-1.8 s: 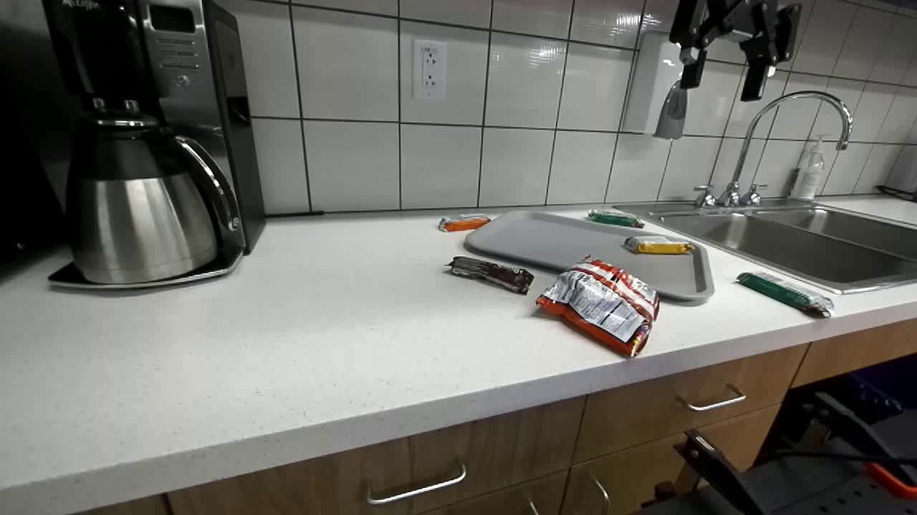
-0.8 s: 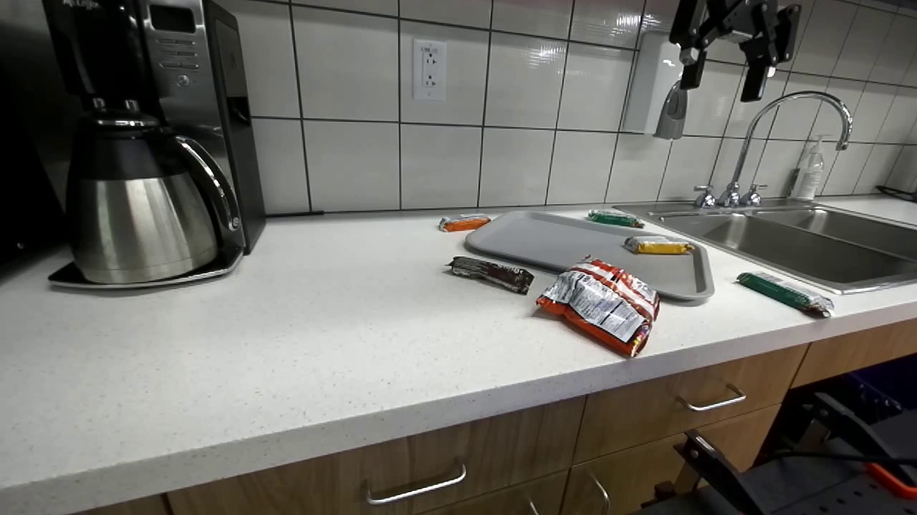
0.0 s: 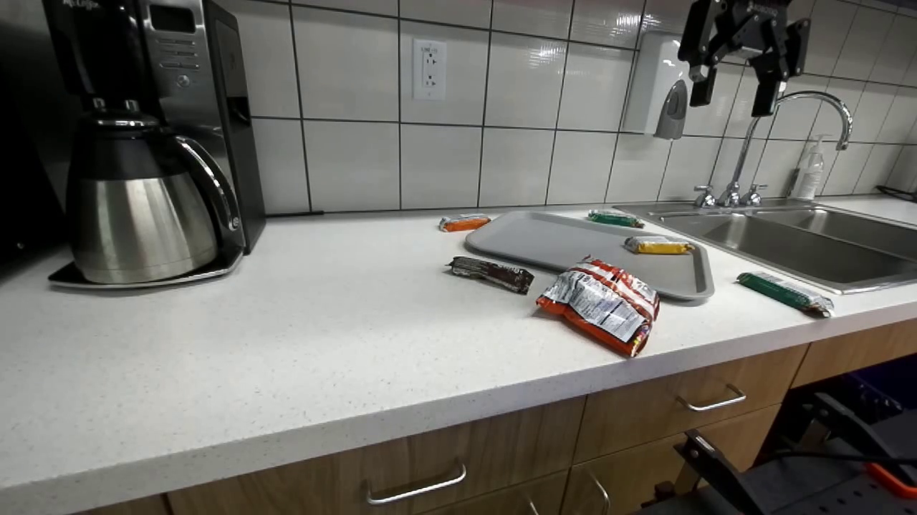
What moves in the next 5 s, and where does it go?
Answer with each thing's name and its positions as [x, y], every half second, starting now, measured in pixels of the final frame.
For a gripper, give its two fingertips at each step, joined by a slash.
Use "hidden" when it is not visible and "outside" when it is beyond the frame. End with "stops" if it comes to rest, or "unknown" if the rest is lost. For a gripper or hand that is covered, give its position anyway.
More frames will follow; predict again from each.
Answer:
gripper: [757, 116]/[704, 107] [780, 137]/[725, 132] [814, 166]/[758, 167] [826, 191]/[770, 192] [825, 211]/[777, 217] [809, 230]/[769, 238] [796, 245]/[760, 255] [795, 253]/[761, 264] [793, 270]/[761, 282] [796, 280]/[763, 292] [806, 285]/[771, 296]

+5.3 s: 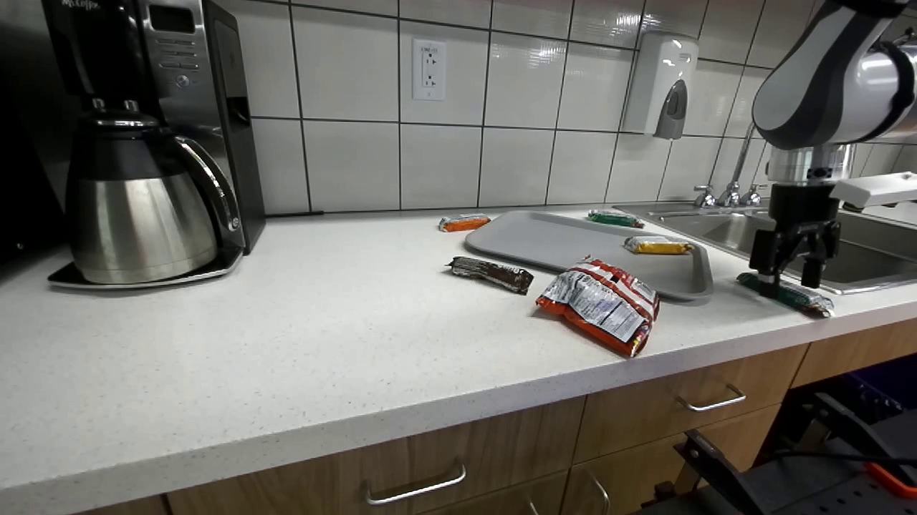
green snack bar: [784, 293] [784, 293] [783, 293] [780, 285] [760, 270] [725, 253] [697, 248] [674, 254] [666, 260] [665, 267] [665, 272]
gripper: [806, 286]/[771, 297] [805, 286]/[769, 296] [794, 292]/[774, 297] [791, 288]/[774, 292] [781, 265]/[764, 269] [741, 250]/[725, 253] [699, 244]/[683, 248] [680, 252]/[664, 256] [678, 267]/[661, 271] [680, 270]/[652, 274] [689, 236]/[648, 240]

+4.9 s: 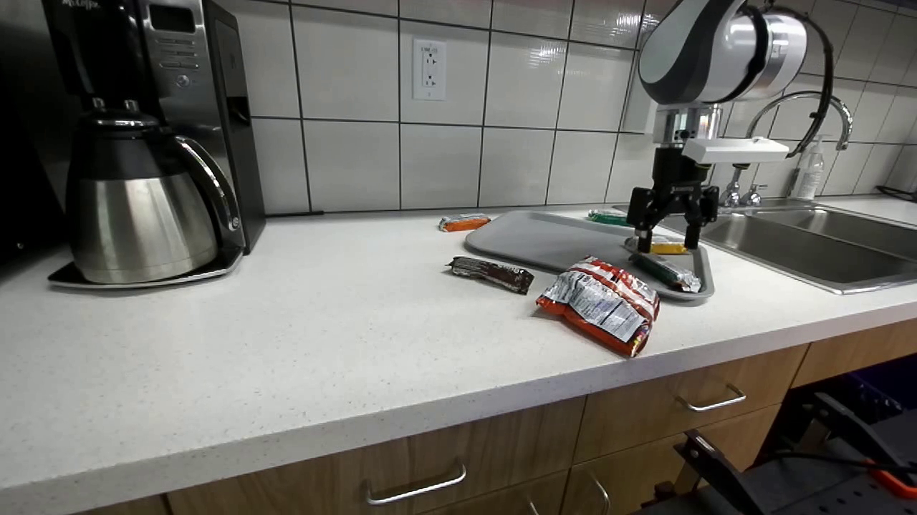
gripper: [688, 247]/[647, 252] [699, 215]/[656, 218] [700, 214]/[657, 217] [700, 217]/[657, 220] [699, 211]/[657, 214] [692, 209]/[651, 212] [676, 206]/[635, 209] [660, 207]/[619, 208] [650, 207]/[609, 205] [634, 209]/[596, 202] [632, 209]/[597, 200]

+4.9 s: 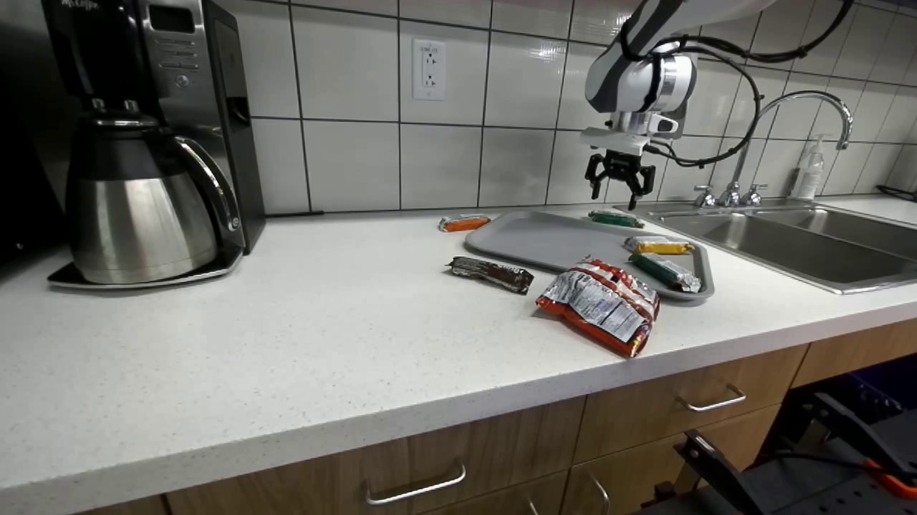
green snack bar: [615, 219] [615, 219] [615, 219] [615, 219] [615, 219] [615, 219] [613, 217] [611, 212] [609, 207] stops
gripper: [631, 209]/[596, 200] [629, 213]/[599, 202] [620, 219]/[595, 206] [616, 221]/[595, 207] [624, 224]/[604, 209] [623, 225]/[605, 212] [615, 220]/[607, 214] [614, 219]/[608, 214] [608, 216]/[600, 211] [610, 204]/[600, 199] [616, 205]/[605, 201]

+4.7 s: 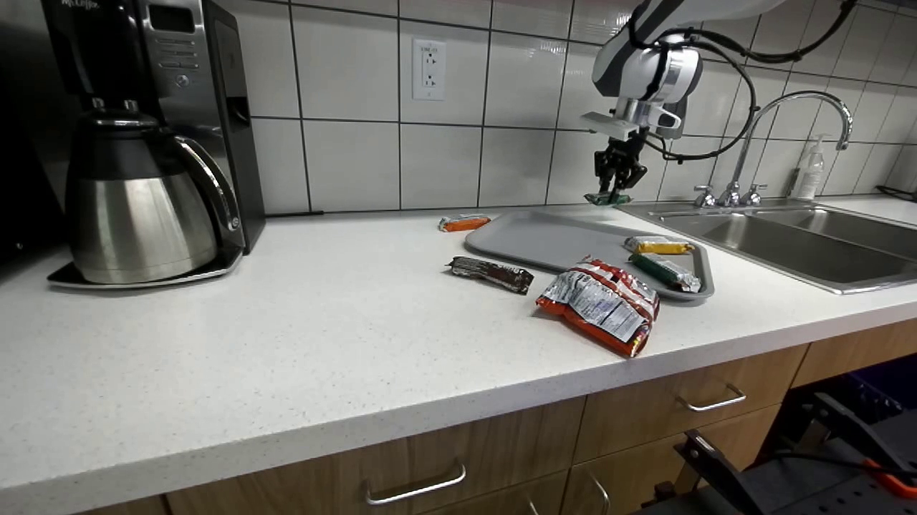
green snack bar: [608, 199] [602, 205] [596, 212] [597, 220] [602, 230] stops
gripper: [613, 202]/[603, 198] [615, 207]/[603, 203] [604, 214]/[590, 210] [601, 225]/[587, 221] [610, 232]/[595, 228] [626, 231]/[590, 223] [630, 221]/[586, 212] [604, 215]/[561, 206] [567, 210]/[526, 200] [537, 212]/[498, 201] [515, 208]/[478, 197]

